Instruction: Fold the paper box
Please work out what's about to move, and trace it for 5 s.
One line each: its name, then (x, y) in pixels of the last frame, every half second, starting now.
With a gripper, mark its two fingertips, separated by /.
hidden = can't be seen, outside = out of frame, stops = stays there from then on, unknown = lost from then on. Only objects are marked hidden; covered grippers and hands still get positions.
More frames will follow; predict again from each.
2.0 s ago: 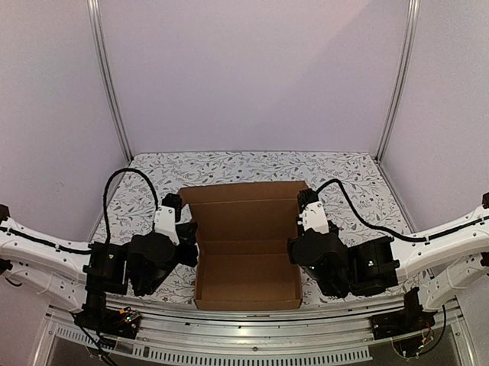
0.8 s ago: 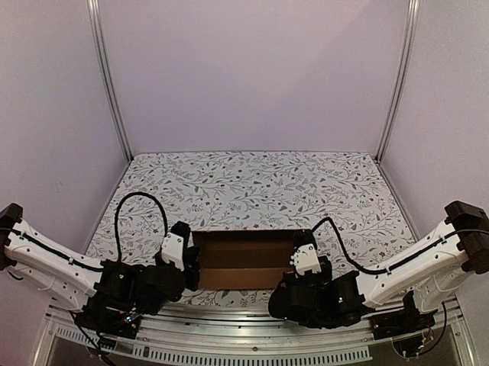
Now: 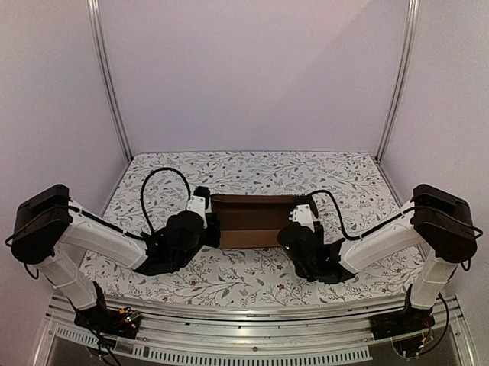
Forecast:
brown cardboard box: (260, 221) (267, 224) (273, 223) (278, 229) (283, 235) (287, 239) (294, 239) (295, 240) (293, 244) stops
robot's left gripper: (216, 217)/(217, 217) (223, 221)/(224, 221) (227, 222)/(228, 222) (230, 222)/(230, 222) (234, 221)/(235, 221) (241, 224)/(242, 224) (238, 239)/(247, 242) (229, 236)/(243, 242) (227, 223)/(241, 233) (238, 211)/(251, 218) (243, 211)/(261, 216)
robot's right gripper: (298, 218)/(299, 218) (286, 230)/(310, 224) (285, 222)/(318, 213) (293, 216)/(326, 205) (310, 194)/(342, 182) (293, 178)/(320, 167) (288, 188)/(302, 183) (287, 210)/(296, 207) (290, 237)/(293, 236) (290, 241)/(295, 239) (311, 231)/(342, 222)

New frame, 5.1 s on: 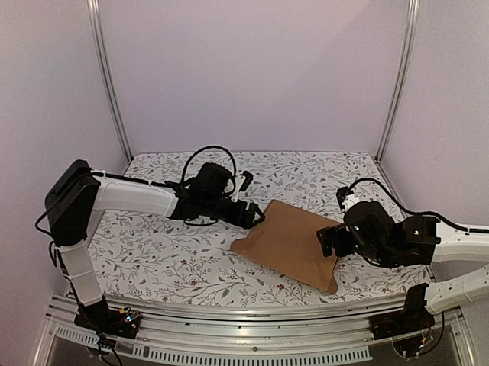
brown cardboard box: (293, 245) (293, 245) (291, 246) (265, 245) (254, 245) (254, 244) (255, 245) (260, 251) (260, 252) (262, 248) (264, 247)
robot's left gripper: (244, 212)/(263, 218) (245, 223)/(263, 224) (246, 227)/(259, 226) (220, 238)/(233, 237) (208, 239)/(221, 238) (204, 239)/(218, 238) (198, 231)/(218, 230) (191, 237)/(212, 233) (203, 247)/(221, 237) (212, 250)/(227, 237) (221, 245)/(230, 231)
robot's right gripper: (318, 233)/(349, 224) (332, 251)/(361, 252) (323, 249)/(340, 254) (297, 241)/(307, 243) (291, 237)/(304, 239) (295, 229)/(305, 230) (296, 229)/(300, 230) (301, 230)/(301, 230) (303, 231)/(303, 231) (307, 232)/(307, 232) (308, 232)/(308, 232)

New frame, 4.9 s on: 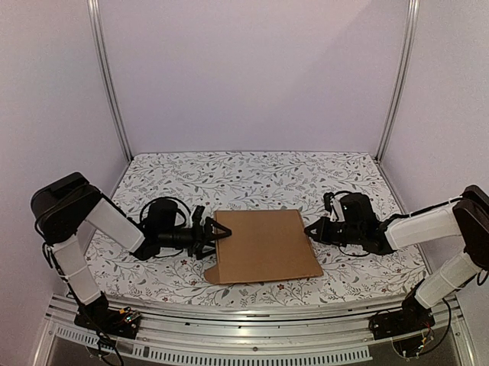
brown cardboard box: (264, 247) (264, 244) (260, 242) (255, 243) (248, 253) (245, 257) (244, 261) (244, 259) (246, 253) (255, 239) (251, 234)
robot's left gripper: (220, 247)/(230, 232) (225, 241)/(230, 229) (223, 238)/(227, 226) (218, 230)/(218, 217) (212, 228)/(207, 218) (210, 230)/(205, 220) (211, 233)/(206, 224) (211, 232)/(206, 223) (212, 225)/(209, 214) (179, 203)/(192, 198) (157, 199)/(175, 197)
robot's right gripper: (308, 232)/(308, 232) (309, 232)/(309, 232) (319, 230)/(327, 230) (326, 218)/(342, 199) (329, 255)/(337, 205) (320, 265)/(318, 230) (306, 266)/(301, 244) (306, 265)/(302, 250) (305, 263)/(304, 244) (309, 268)/(314, 242) (300, 264)/(307, 240)

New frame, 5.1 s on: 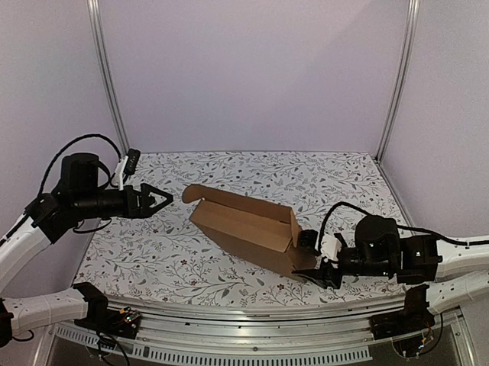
brown cardboard box: (251, 233) (247, 236) (243, 243) (241, 246) (240, 242) (241, 244) (241, 244) (240, 242) stops
robot's left gripper: (155, 200)/(172, 198) (159, 206)/(177, 204) (172, 206)/(181, 205) (178, 203)/(180, 203) (175, 207)/(183, 207) (170, 202)/(184, 203) (182, 211)/(188, 211) (189, 213)/(189, 213) stops
robot's right gripper: (293, 270)/(300, 248) (292, 276)/(296, 255) (289, 281)/(292, 261) (286, 285)/(289, 265) (283, 279)/(287, 259) (283, 281)/(287, 261) (284, 281)/(288, 261) (280, 278)/(286, 259) stops

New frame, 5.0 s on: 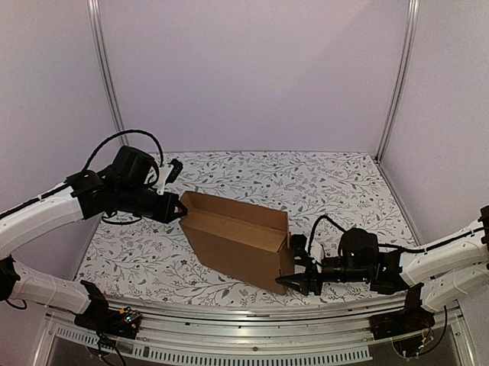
brown cardboard box: (238, 241) (237, 241) (237, 242) (236, 242) (239, 240) (243, 236) (244, 229) (244, 228) stops
robot's right gripper: (277, 278)/(283, 259) (277, 278)/(283, 259) (277, 277)/(282, 259) (276, 275)/(284, 254) (282, 268)/(296, 241) (299, 260)/(314, 234) (310, 217)/(332, 202) (302, 208)/(323, 197) (299, 201)/(310, 196) (299, 202)/(299, 202) (296, 200)/(297, 200)

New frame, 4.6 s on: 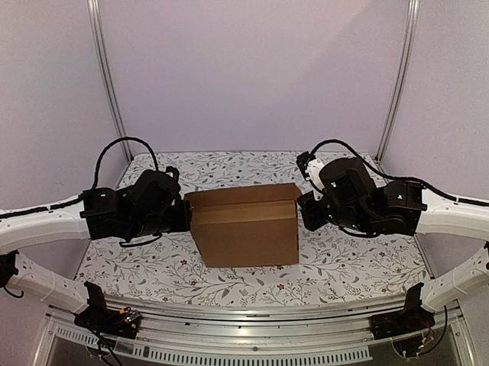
brown cardboard box: (244, 226) (246, 225) (249, 226) (253, 226) (255, 228) (257, 229) stops
robot's left gripper: (190, 216)/(191, 216) (192, 214)/(192, 214) (196, 215)/(196, 215) (200, 215)/(201, 215) (204, 216)/(204, 216) (205, 216)/(206, 216) (209, 215)/(209, 215) (209, 215)/(209, 215) (208, 217)/(212, 216) (205, 215)/(218, 215) (202, 214)/(215, 214)
robot's right gripper: (298, 201)/(298, 201) (297, 200)/(297, 200) (300, 204)/(301, 204) (303, 206)/(303, 206) (307, 212)/(307, 212) (308, 213)/(308, 213) (312, 215)/(312, 215) (312, 215)/(312, 215) (312, 220)/(312, 220) stops

